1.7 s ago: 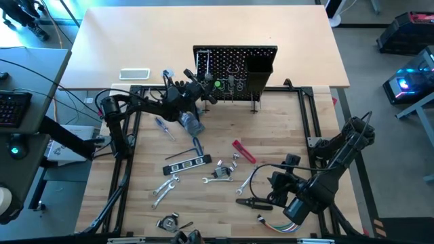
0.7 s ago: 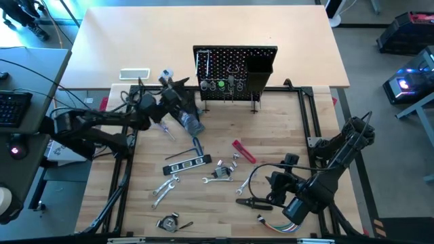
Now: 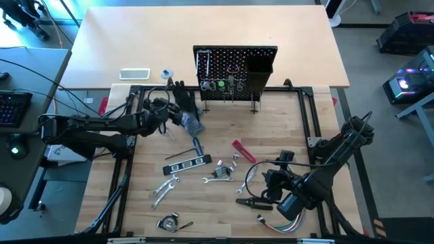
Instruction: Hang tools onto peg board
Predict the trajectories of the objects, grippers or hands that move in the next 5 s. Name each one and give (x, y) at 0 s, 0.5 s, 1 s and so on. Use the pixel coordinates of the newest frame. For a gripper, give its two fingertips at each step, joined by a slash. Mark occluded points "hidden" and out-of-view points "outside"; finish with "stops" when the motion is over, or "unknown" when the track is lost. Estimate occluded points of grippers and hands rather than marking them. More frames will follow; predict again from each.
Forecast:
blue-handled screwdriver: (164, 128) (164, 128) (164, 128) (165, 128) (166, 127) (169, 129) (179, 124) (188, 103) (186, 88) (188, 83) (189, 79)
robot's left gripper: (167, 101)/(175, 105) (158, 114)/(166, 117) (155, 119)/(163, 122) (160, 121)/(167, 123) (165, 120)/(172, 122) (170, 121)/(173, 123) (189, 117)/(191, 120) (193, 93)/(196, 96) (186, 78)/(188, 81) (191, 69)/(194, 72) (193, 71)/(196, 74)

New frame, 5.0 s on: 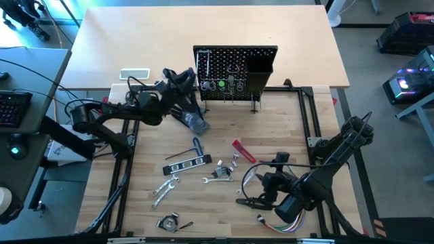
blue-handled screwdriver: (189, 79) (192, 98) (191, 116) (190, 129) (192, 136) (197, 140) (202, 144) (208, 146) stops
robot's left gripper: (193, 71)/(196, 74) (197, 92)/(198, 97) (194, 113)/(194, 119) (191, 128)/(190, 134) (202, 139)/(201, 145) (205, 140)/(204, 146) (210, 143)/(209, 149) (217, 143)/(216, 149) stops
robot's right gripper: (256, 173)/(259, 161) (243, 173)/(247, 161) (229, 173)/(232, 159) (215, 162)/(217, 146) (205, 152)/(206, 137) (202, 149)/(203, 137) (204, 150)/(205, 144) (208, 151)/(209, 146) (212, 153)/(212, 148) stops

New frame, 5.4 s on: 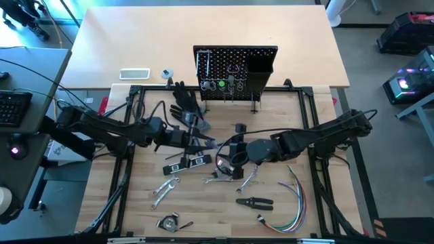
blue-handled screwdriver: (210, 144) (199, 121) (194, 90) (195, 79) (199, 79) (202, 79) (202, 79) (201, 84) (202, 87) stops
robot's left gripper: (215, 141)/(214, 146) (202, 112)/(203, 117) (197, 81)/(199, 85) (199, 72)/(202, 76) (201, 70)/(204, 74) (204, 72)/(206, 75) (202, 70)/(207, 75) (199, 72)/(203, 77) (192, 77)/(196, 83) (195, 106)/(196, 113) (190, 137)/(190, 144)
robot's right gripper: (217, 154)/(218, 146) (230, 157)/(232, 149) (242, 165)/(244, 157) (253, 166)/(255, 158) (254, 165)/(257, 157) (255, 164)/(257, 156) (255, 164)/(257, 156) (257, 161)/(260, 154) (261, 159)/(264, 151) (256, 164)/(259, 157) (231, 165)/(232, 158)

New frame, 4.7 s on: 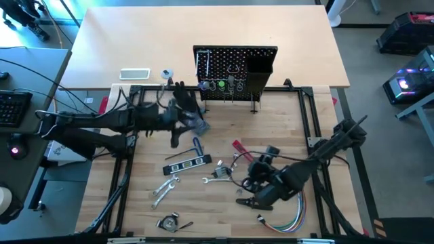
black and silver spirit level: (187, 165) (187, 165) (187, 165) (187, 165) (188, 165) (189, 166) (192, 166) (195, 165) (200, 162) (208, 159) (221, 153)
robot's left gripper: (196, 121)/(196, 128) (186, 145)/(186, 152) (185, 156)/(185, 163) (184, 159)/(184, 165) (185, 157)/(185, 163) (186, 154)/(186, 162) (194, 161)/(193, 170) (199, 172)/(197, 177) (204, 169)/(203, 170) (210, 168)/(209, 169) (225, 158)/(224, 159)
robot's right gripper: (248, 164)/(251, 157) (221, 166)/(222, 159) (210, 168)/(208, 158) (206, 165)/(204, 156) (206, 167)/(205, 159) (208, 166)/(207, 159) (211, 165)/(209, 158) (213, 161)/(211, 155) (219, 161)/(218, 154) (228, 160)/(227, 151) (241, 163)/(243, 151)

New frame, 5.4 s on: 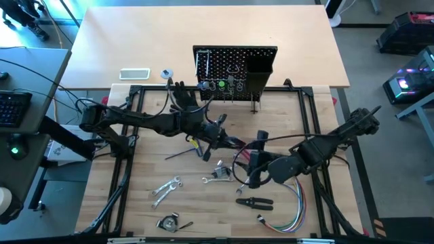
black and silver spirit level: (231, 142) (232, 141) (231, 144) (231, 146) (232, 145) (237, 140) (242, 135) (251, 122) (265, 93) (274, 66) (274, 56)
robot's left gripper: (237, 146)/(237, 148) (240, 144)/(239, 147) (239, 148)/(238, 150) (240, 149)/(239, 151) (241, 145)/(240, 147) (242, 141)/(241, 143) (238, 137)/(237, 143) (220, 131)/(218, 140) (213, 147)/(211, 155) (210, 155)/(208, 162) (207, 156)/(205, 163)
robot's right gripper: (233, 159)/(236, 147) (230, 153)/(234, 140) (236, 149)/(241, 137) (233, 148)/(237, 136) (223, 146)/(226, 133) (225, 139)/(225, 137) (229, 137)/(229, 135) (247, 122)/(248, 120) (268, 92)/(269, 89) (283, 58)/(284, 56) (277, 46)/(278, 44)

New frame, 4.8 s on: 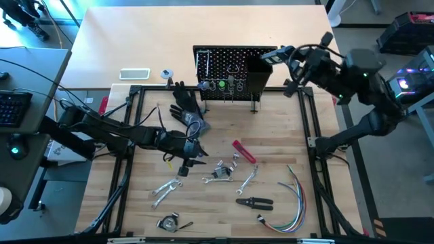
black and silver spirit level: (275, 57) (273, 54) (273, 56) (264, 64) (260, 68) (259, 71) (258, 74) stops
robot's left gripper: (208, 156)/(206, 163) (207, 156)/(205, 163) (208, 156)/(207, 163) (208, 156)/(207, 163) (208, 156)/(207, 163) (208, 157)/(206, 164) (206, 154)/(204, 161) (196, 155)/(195, 162) (194, 164)/(192, 170) (195, 175)/(193, 182) (200, 176)/(198, 183)
robot's right gripper: (278, 51)/(280, 49) (277, 43)/(278, 41) (276, 44)/(277, 43) (263, 49)/(264, 48) (257, 53)/(258, 51) (257, 57)/(259, 53) (262, 53)/(267, 44) (275, 64)/(279, 54) (271, 117)/(271, 108) (251, 167)/(249, 159) (242, 175)/(241, 167)

